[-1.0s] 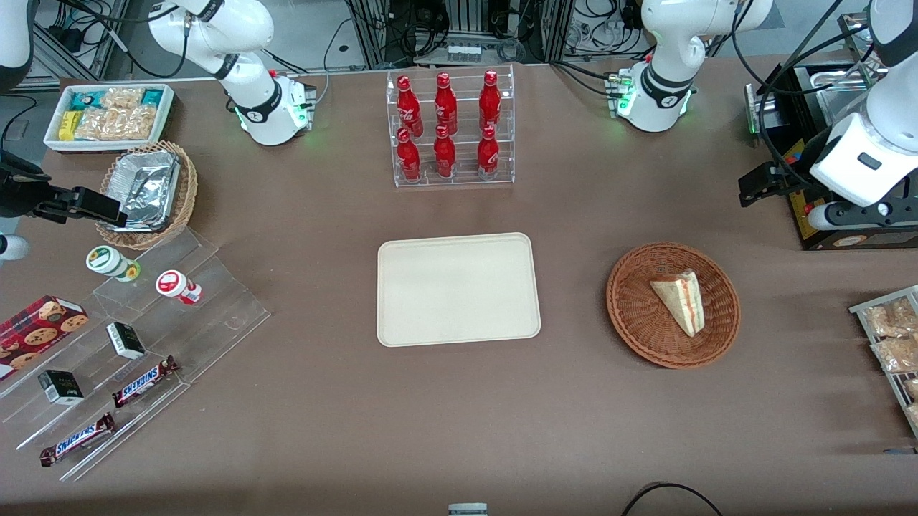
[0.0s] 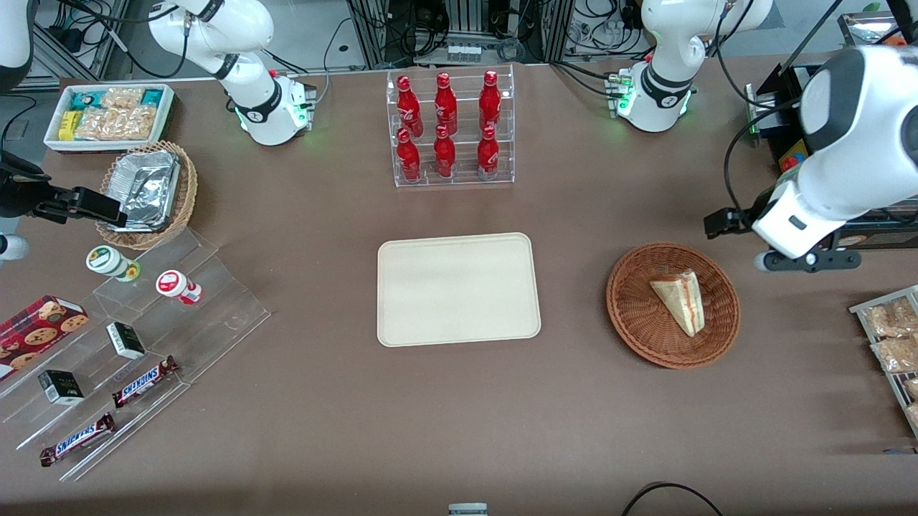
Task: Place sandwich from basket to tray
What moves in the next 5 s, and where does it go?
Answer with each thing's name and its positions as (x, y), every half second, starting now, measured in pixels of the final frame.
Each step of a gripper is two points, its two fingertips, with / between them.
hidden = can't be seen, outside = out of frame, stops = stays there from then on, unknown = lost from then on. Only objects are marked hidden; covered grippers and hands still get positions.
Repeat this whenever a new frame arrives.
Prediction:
triangular sandwich: (681, 300) (681, 300) (681, 300) (681, 300) (681, 300) (681, 300) (665, 299) (642, 297) (618, 296) (575, 292) (524, 288)
gripper: (711, 234)/(762, 232) (694, 258)/(739, 255) (687, 267)/(731, 262) (681, 282)/(718, 266) (678, 287)/(711, 268) (668, 295)/(700, 276) (673, 292)/(687, 283) (681, 286)/(689, 282) (636, 278)/(642, 276) (550, 272)/(556, 271) (485, 268)/(491, 267)

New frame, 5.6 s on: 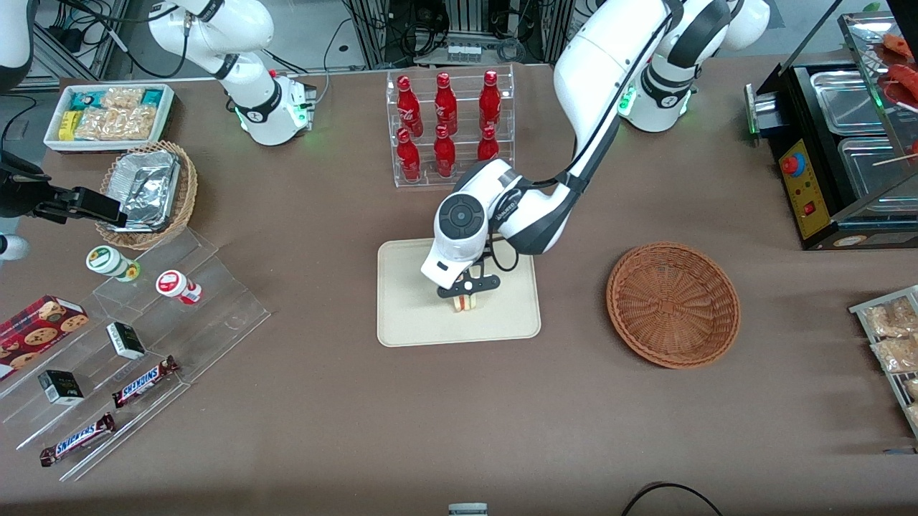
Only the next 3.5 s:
gripper: (457, 265)/(463, 264) (453, 268)/(459, 266) (439, 272)/(470, 264) (432, 262)/(472, 252) (468, 262)/(513, 257) (559, 280)/(605, 273) (653, 251)/(704, 249) (716, 221)/(772, 218)

